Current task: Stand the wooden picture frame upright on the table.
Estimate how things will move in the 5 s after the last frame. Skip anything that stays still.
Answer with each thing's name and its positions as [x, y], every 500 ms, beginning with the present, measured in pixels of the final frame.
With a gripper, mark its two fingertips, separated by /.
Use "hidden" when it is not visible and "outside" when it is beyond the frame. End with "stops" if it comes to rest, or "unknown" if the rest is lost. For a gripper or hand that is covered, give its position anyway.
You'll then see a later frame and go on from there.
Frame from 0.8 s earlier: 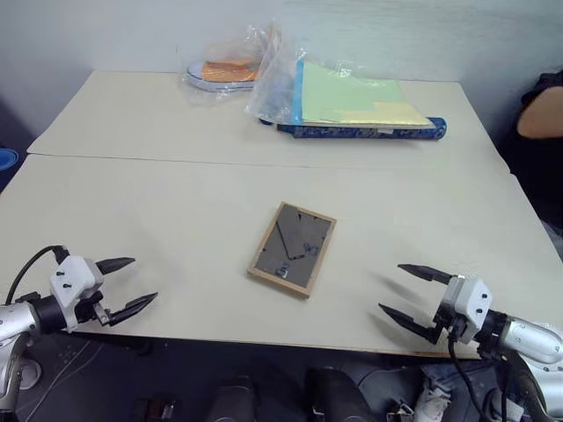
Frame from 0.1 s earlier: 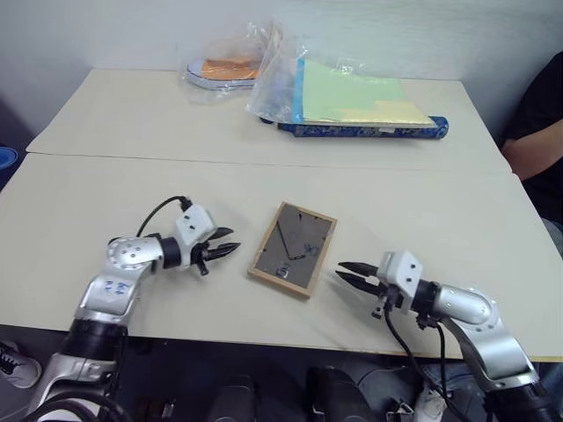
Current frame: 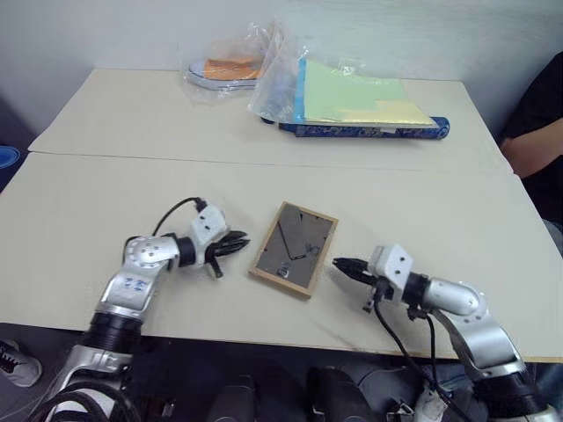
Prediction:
wooden picture frame: [293, 249] [297, 251] [301, 251] [300, 250] [298, 244] [294, 233] [288, 233] [282, 233] [284, 235] [285, 230] [300, 211]
left gripper: [247, 234]/[251, 240] [251, 250]/[254, 257] [262, 263]/[265, 265] [285, 268]/[289, 266] [292, 267]/[297, 264] [286, 263]/[290, 259] [278, 261]/[282, 258] [270, 259]/[275, 256] [271, 258]/[276, 254] [254, 251]/[261, 241] [217, 220]/[232, 230]
right gripper: [333, 259]/[333, 263] [335, 256]/[334, 259] [337, 264]/[336, 267] [334, 269]/[334, 273] [334, 256]/[332, 265] [336, 229]/[330, 249] [342, 219]/[334, 248] [347, 210]/[338, 247] [328, 209]/[325, 241] [312, 212]/[314, 233] [322, 217]/[318, 232]

